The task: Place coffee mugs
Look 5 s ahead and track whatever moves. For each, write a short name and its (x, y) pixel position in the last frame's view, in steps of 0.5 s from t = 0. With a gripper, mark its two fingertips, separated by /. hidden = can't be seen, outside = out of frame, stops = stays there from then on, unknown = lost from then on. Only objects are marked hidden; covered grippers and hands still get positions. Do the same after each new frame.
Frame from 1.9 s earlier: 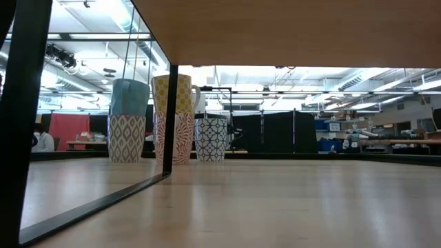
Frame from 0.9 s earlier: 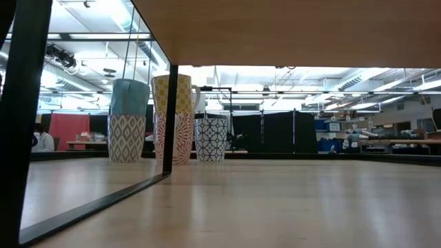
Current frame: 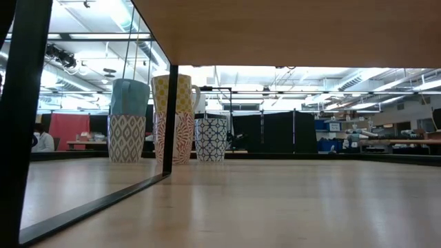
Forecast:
black robot gripper: outside outside outside outside outside outside (144, 41)/(136, 44) (128, 71)/(122, 73) (127, 83)/(121, 85) (125, 92)/(116, 93) (122, 95)/(114, 96)

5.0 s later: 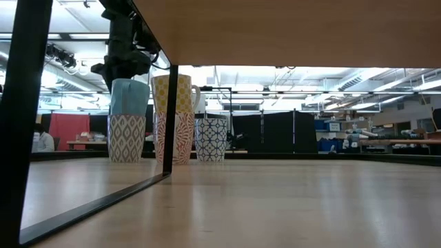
plain teal mug: (130, 101) (127, 100) (133, 93) (155, 57) hidden hidden hidden hidden hidden hidden hidden
black robot gripper: (123, 95)/(114, 96) (119, 95)/(114, 96) (123, 86)/(119, 87) (145, 49)/(140, 50) outside outside outside outside outside outside outside

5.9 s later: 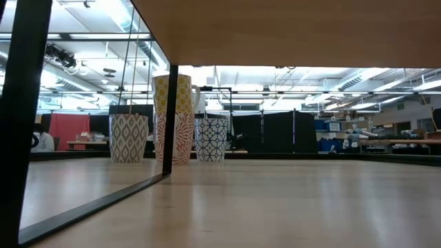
black robot gripper: outside outside outside outside outside outside (186, 55)/(163, 62) (182, 67)/(161, 75) (178, 82)/(160, 85) (170, 87)/(158, 89) (161, 87)/(155, 88)

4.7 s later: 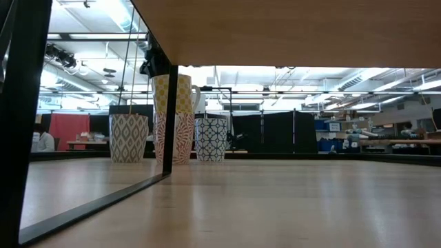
white mug with yellow dots: (174, 99) (177, 88) (196, 67) hidden hidden hidden hidden hidden hidden hidden hidden
black robot gripper: (167, 89)/(157, 90) (167, 78)/(162, 79) (185, 55)/(179, 56) outside outside outside outside outside outside outside outside

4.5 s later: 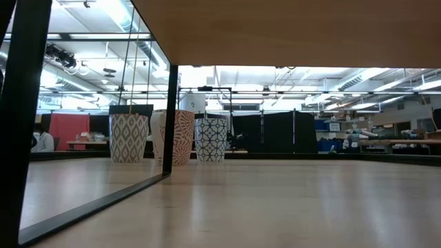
black robot gripper: outside outside outside outside outside outside outside outside outside (207, 106)/(201, 111) (202, 121)/(194, 124)

